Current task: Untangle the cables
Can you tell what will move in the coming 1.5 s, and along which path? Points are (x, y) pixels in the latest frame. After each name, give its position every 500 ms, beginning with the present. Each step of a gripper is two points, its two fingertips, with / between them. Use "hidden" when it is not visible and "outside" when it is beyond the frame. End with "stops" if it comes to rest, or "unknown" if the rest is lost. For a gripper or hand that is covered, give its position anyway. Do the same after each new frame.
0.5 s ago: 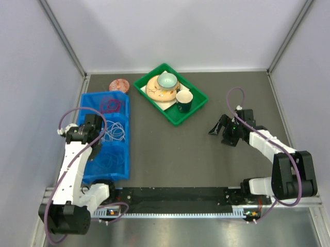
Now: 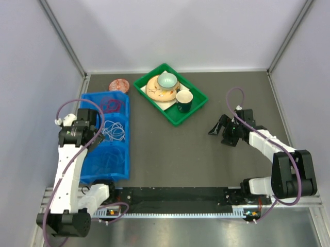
robot's left gripper: (85, 154)/(97, 142) (98, 138)/(113, 128) (126, 115)/(143, 111) (132, 116)/(150, 114)
robot's right gripper: (209, 133)/(221, 141) (212, 132)/(224, 139) (235, 116)/(254, 123) (253, 121)/(274, 130)

